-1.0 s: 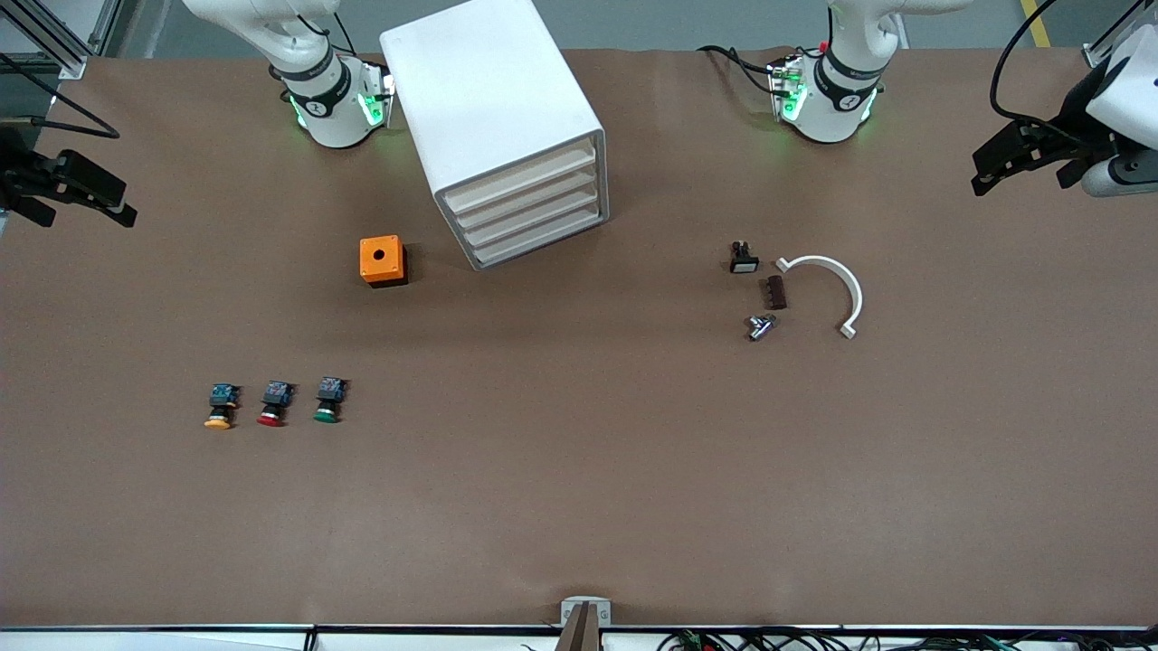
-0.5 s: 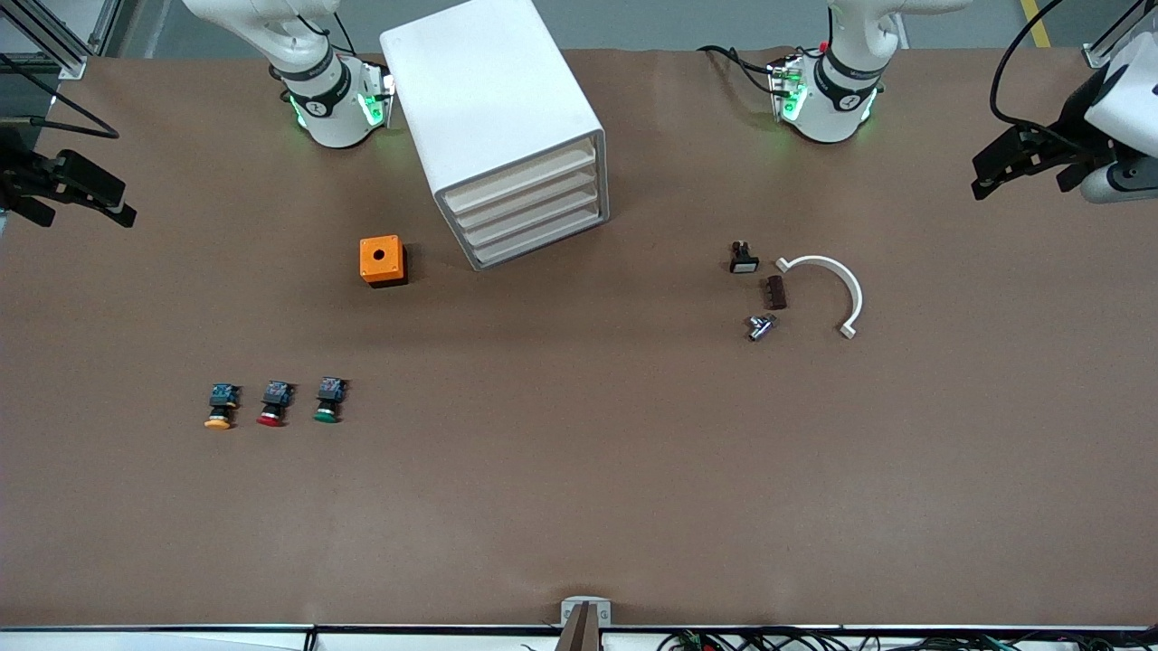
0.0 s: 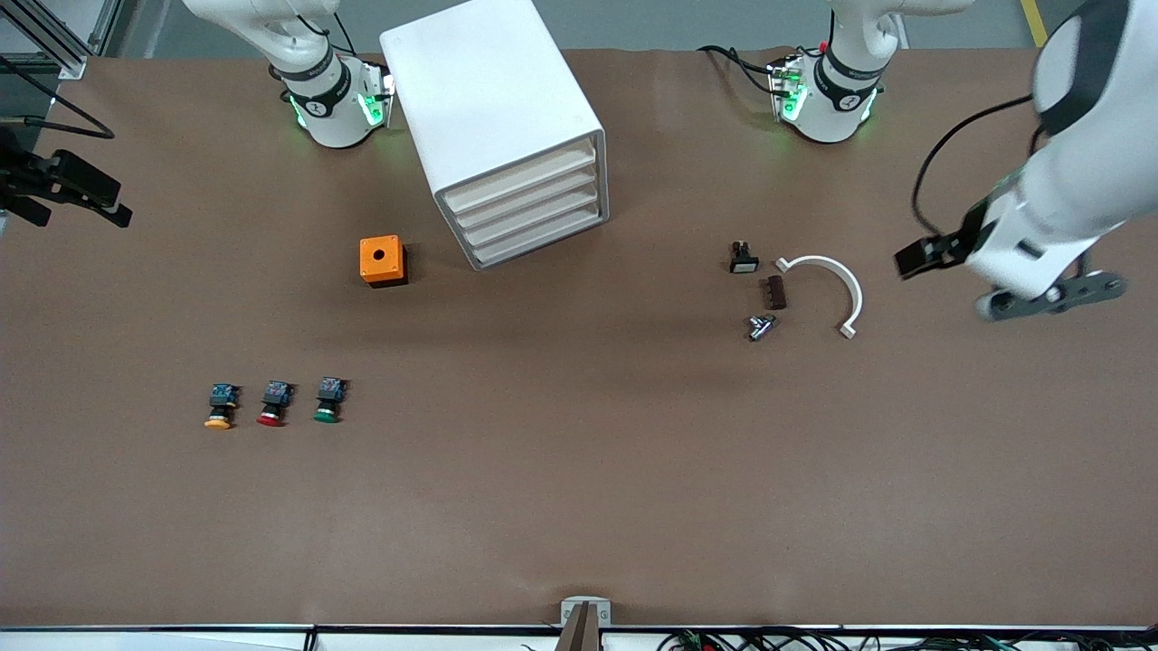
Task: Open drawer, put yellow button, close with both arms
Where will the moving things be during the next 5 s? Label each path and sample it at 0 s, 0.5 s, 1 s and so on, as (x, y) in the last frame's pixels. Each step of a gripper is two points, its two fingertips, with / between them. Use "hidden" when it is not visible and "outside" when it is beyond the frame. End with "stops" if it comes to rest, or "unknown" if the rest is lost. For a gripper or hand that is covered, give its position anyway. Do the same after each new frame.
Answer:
yellow push button: (221, 405) (221, 405) (221, 405) (221, 405) (221, 405) (220, 404) (213, 394) (263, 336) (397, 272) (465, 251) (511, 241)
white drawer: (501, 121) (501, 121) (501, 121) (501, 121) (501, 121) (501, 121) (501, 121) (517, 163) (530, 192) stops
robot's left gripper: (903, 270)/(971, 255) (803, 347)/(855, 316) (683, 356)/(702, 305) (612, 313)/(606, 261) (571, 246)/(557, 204) (542, 205)/(531, 173) (530, 183)/(525, 168) (549, 212)/(547, 205) (570, 265)/(566, 250) (613, 319)/(600, 270) (672, 355)/(671, 298)
robot's right gripper: (52, 220)/(126, 221) (97, 282)/(161, 287) (124, 356)/(180, 364) (187, 389)/(235, 397) (187, 397)/(233, 405) (206, 395)/(240, 400) (213, 384)/(233, 387) (260, 317)/(280, 328) (417, 252)/(432, 270) (512, 210)/(525, 230) (554, 209)/(564, 228)

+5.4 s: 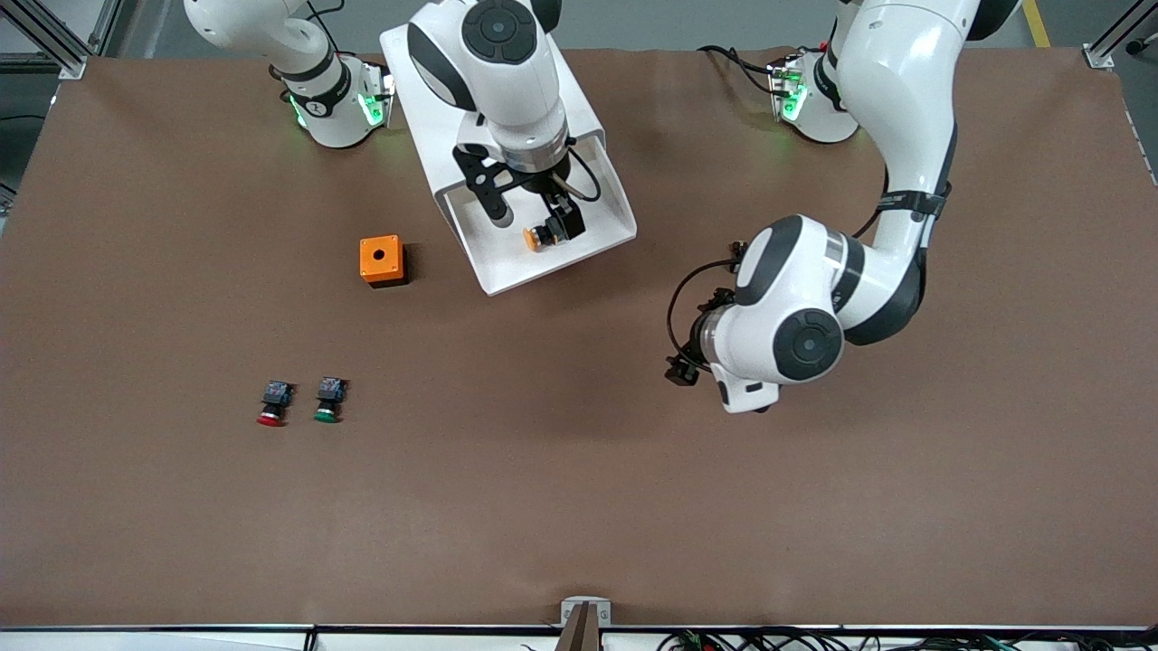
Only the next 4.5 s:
yellow push button: (550, 233) (550, 232) (537, 202) hidden (523, 166) stops
white drawer: (532, 197) (532, 197) (519, 167) (506, 133) (501, 121) stops
robot's left gripper: (673, 357)/(700, 309) (598, 322)/(641, 291) (539, 269)/(584, 244) (516, 219)/(558, 194) (537, 245)/(578, 216) (680, 346)/(721, 306) (838, 350)/(886, 310) (965, 281)/(1026, 252) (990, 191)/(1060, 176) (956, 174)/(1028, 163)
robot's right gripper: (542, 192)/(569, 233) (378, 241)/(432, 269) (190, 294)/(254, 294) (64, 272)/(135, 268) (65, 272)/(137, 269) (32, 258)/(109, 255) (14, 226)/(94, 223) (38, 219)/(115, 214) stops

